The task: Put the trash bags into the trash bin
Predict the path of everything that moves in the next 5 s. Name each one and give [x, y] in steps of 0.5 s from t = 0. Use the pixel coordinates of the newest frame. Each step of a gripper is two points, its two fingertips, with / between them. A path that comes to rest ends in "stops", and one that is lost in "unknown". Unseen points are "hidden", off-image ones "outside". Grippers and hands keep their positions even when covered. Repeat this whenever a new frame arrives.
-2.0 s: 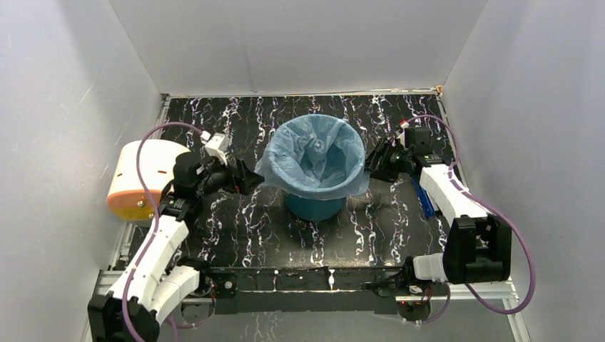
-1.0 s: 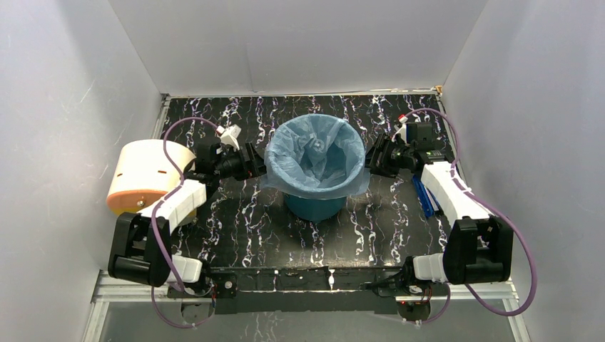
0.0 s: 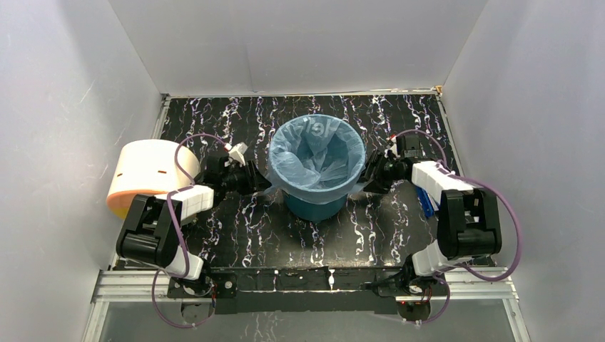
robot's right gripper: [354, 180]/[364, 188] [351, 187]/[359, 195] [351, 195]/[358, 202] [375, 159]/[395, 171] [352, 112]/[368, 114] [305, 153]/[319, 143] [302, 179]/[316, 169] [303, 183]/[319, 173] [300, 168]/[317, 159] [305, 199]/[319, 190] [306, 205]/[320, 196]

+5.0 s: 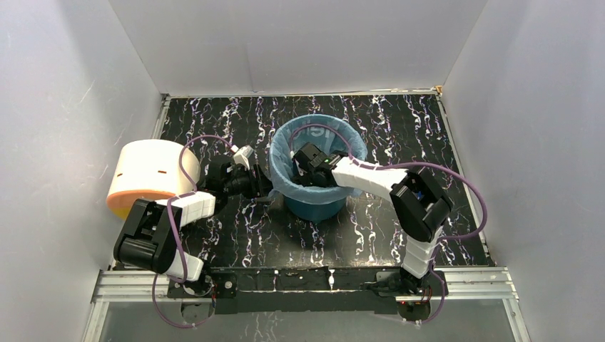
robot's right gripper: [306, 205]/[321, 196] [304, 194]/[320, 185] [304, 211]/[319, 203] [305, 214]/[320, 205] [306, 215]/[320, 207] [307, 212]/[322, 204] [303, 207]/[319, 200] [302, 209]/[318, 202] [300, 201]/[317, 194] [299, 197]/[316, 191] [293, 189]/[309, 181]

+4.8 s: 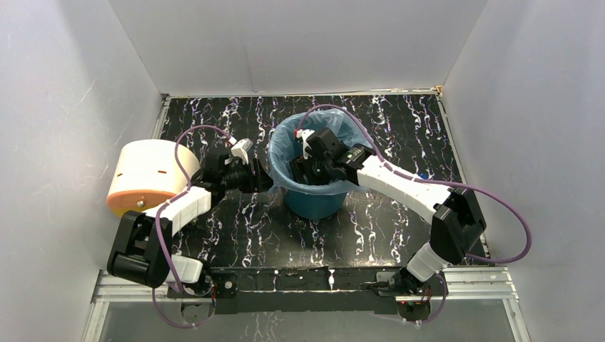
robot's left gripper: [267, 184]/[277, 184] [267, 184]/[277, 184] [265, 182]/[276, 182] [247, 172]/[267, 171] [227, 143]/[252, 142] [289, 132]/[311, 143] [318, 152]/[336, 170] [312, 178]/[328, 197] [308, 181]/[324, 201] [308, 179]/[324, 198] [305, 194]/[320, 213]
robot's right gripper: [296, 191]/[312, 183] [290, 183]/[306, 175] [291, 150]/[314, 137] [382, 122]/[408, 130] [361, 168]/[376, 181] [348, 186]/[359, 200] [345, 190]/[356, 204] [347, 185]/[357, 199] [357, 170]/[372, 182] [356, 178]/[370, 191] [351, 183]/[364, 198]

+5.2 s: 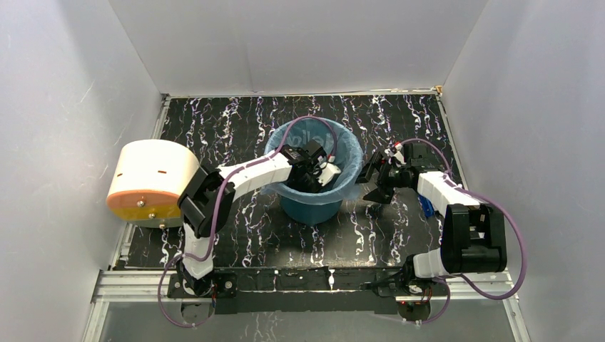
robot's left gripper: [300, 201]/[313, 219] [298, 203]/[312, 221] [297, 204]/[311, 222] [296, 203]/[310, 221] [297, 199]/[311, 217] [297, 193]/[312, 212] [302, 170]/[319, 191] [261, 129]/[289, 143] [219, 140]/[247, 135] [237, 177]/[260, 168] [250, 192]/[270, 183]
robot's right gripper: [350, 181]/[363, 196] [350, 178]/[362, 194] [350, 173]/[360, 190] [348, 180]/[358, 197] [347, 181]/[358, 199] [347, 181]/[358, 199] [347, 181]/[358, 199] [349, 181]/[360, 198] [350, 178]/[361, 195] [363, 157]/[378, 173] [366, 143]/[380, 153]

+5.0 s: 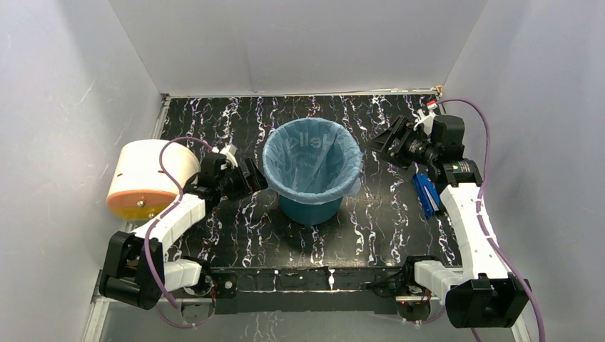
robot's left gripper: [251, 192]/[270, 183] [239, 190]/[262, 181] [239, 174]/[261, 168] [245, 174]/[267, 171] [236, 184]/[260, 177] [249, 189]/[269, 183] [252, 191]/[271, 184] [244, 191]/[266, 184] [241, 188]/[263, 181] [234, 181]/[257, 175] [223, 174]/[249, 167]
robot's right gripper: [366, 143]/[379, 154] [376, 141]/[391, 147] [348, 167]/[356, 168] [351, 167]/[366, 169] [351, 174]/[365, 184] [340, 180]/[350, 192] [348, 170]/[362, 181] [350, 171]/[362, 181] [347, 185]/[359, 195] [349, 183]/[363, 195] [369, 163]/[387, 177]

